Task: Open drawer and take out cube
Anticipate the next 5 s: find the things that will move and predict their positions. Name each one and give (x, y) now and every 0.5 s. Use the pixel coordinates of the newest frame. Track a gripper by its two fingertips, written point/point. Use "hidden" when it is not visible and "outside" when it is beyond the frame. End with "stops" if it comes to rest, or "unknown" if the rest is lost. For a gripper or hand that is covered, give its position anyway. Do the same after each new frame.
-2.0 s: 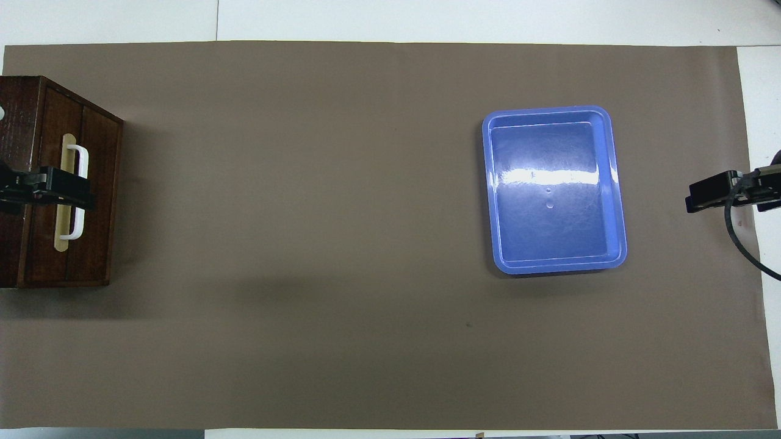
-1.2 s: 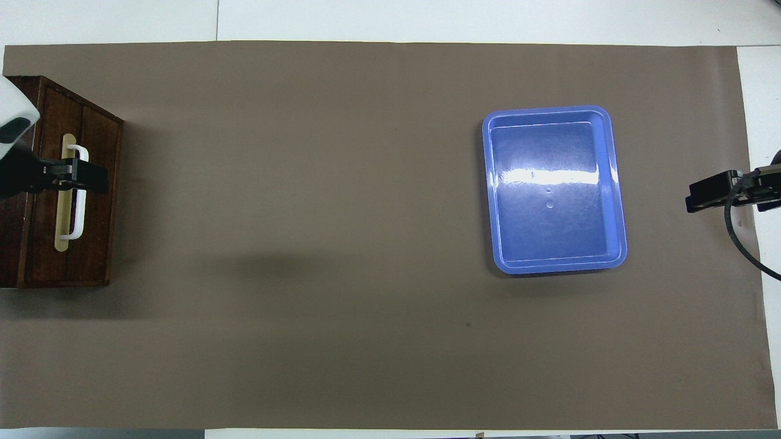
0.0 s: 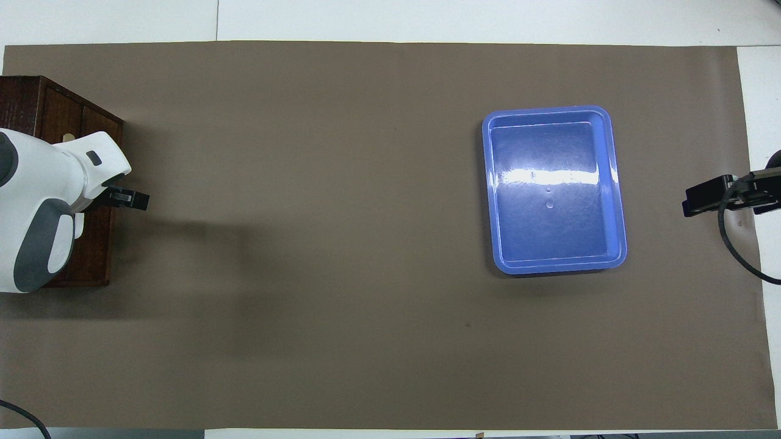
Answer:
wooden drawer with white handle: (56, 188) (56, 188) (67, 188) (90, 188) (97, 188) stops
robot's left gripper: (128, 196)/(74, 187) (126, 197)/(73, 186) (151, 193)/(98, 183) (216, 191)/(166, 185) (222, 190)/(172, 186) (220, 186)/(168, 184) (164, 147)/(110, 174) (71, 159)/(48, 214) (66, 190)/(56, 243) (75, 181)/(75, 232) (87, 187)/(88, 233)

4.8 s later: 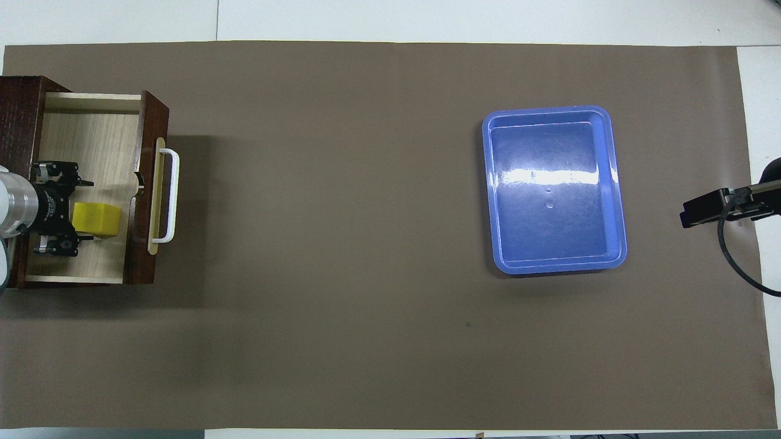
yellow cube: (96, 220) (86, 194) (117, 175) (247, 187) (329, 202) (334, 204) (336, 206) (340, 213) (344, 220) stops
robot's left gripper: (86, 185)/(86, 234) (84, 187)/(85, 216) (99, 155)/(101, 190) (268, 187)/(270, 220) (317, 189)/(323, 220) (317, 190)/(324, 220) (322, 193)/(329, 223) (325, 200)/(333, 230) (331, 209)/(337, 238) stops
robot's right gripper: (751, 212)/(687, 219) (746, 210)/(684, 222) (696, 206)/(649, 232) (604, 209)/(581, 257) (527, 219)/(530, 276) (461, 210)/(474, 262) (417, 207)/(429, 257) (375, 196)/(385, 245) (356, 191)/(366, 241) (345, 195)/(354, 245) (343, 201)/(350, 240)

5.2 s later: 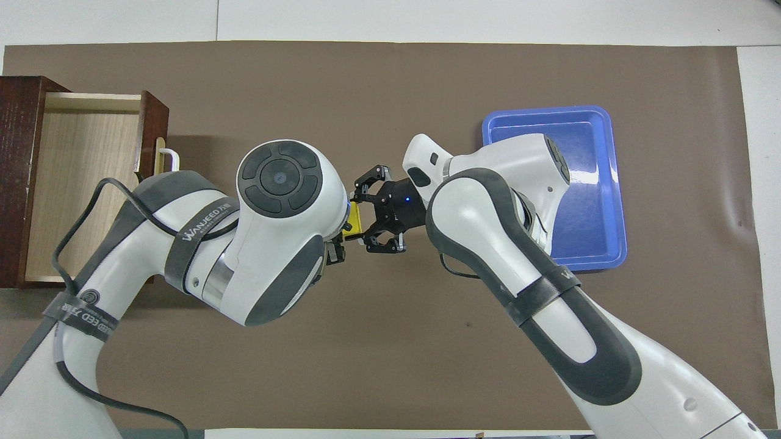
wooden drawer with white handle: (99, 188) (99, 188) (99, 188) (99, 188) (91, 188) (81, 188) (56, 189) stops
yellow cube: (343, 218) (343, 218) (346, 216) (377, 211) (476, 189) (518, 182) (544, 182) (540, 183) (544, 190) stops
robot's left gripper: (329, 207)/(336, 236) (329, 207)/(336, 236) (299, 182)/(311, 233) (224, 173)/(227, 221) (159, 168)/(153, 216) (77, 164)/(67, 213) (73, 161)/(57, 210) (92, 165)/(44, 209) (85, 200)/(18, 222) (97, 202)/(29, 216) (90, 202)/(23, 213)
robot's right gripper: (342, 206)/(348, 236) (343, 206)/(348, 236) (346, 204)/(351, 233) (376, 199)/(382, 228) (473, 175)/(480, 203) (538, 168)/(543, 195) (538, 172)/(543, 197) (534, 175)/(539, 199) (539, 183)/(545, 207) (545, 172)/(554, 213) (595, 161)/(597, 208)

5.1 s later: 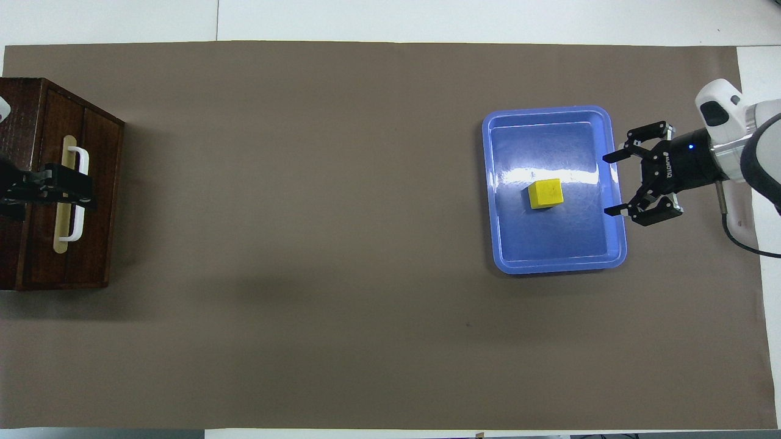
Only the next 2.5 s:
robot's right gripper: (607, 161)/(607, 210) (687, 163)/(663, 210) (778, 199)/(727, 234) outside/(737, 228) outside/(721, 225) outside/(728, 216)

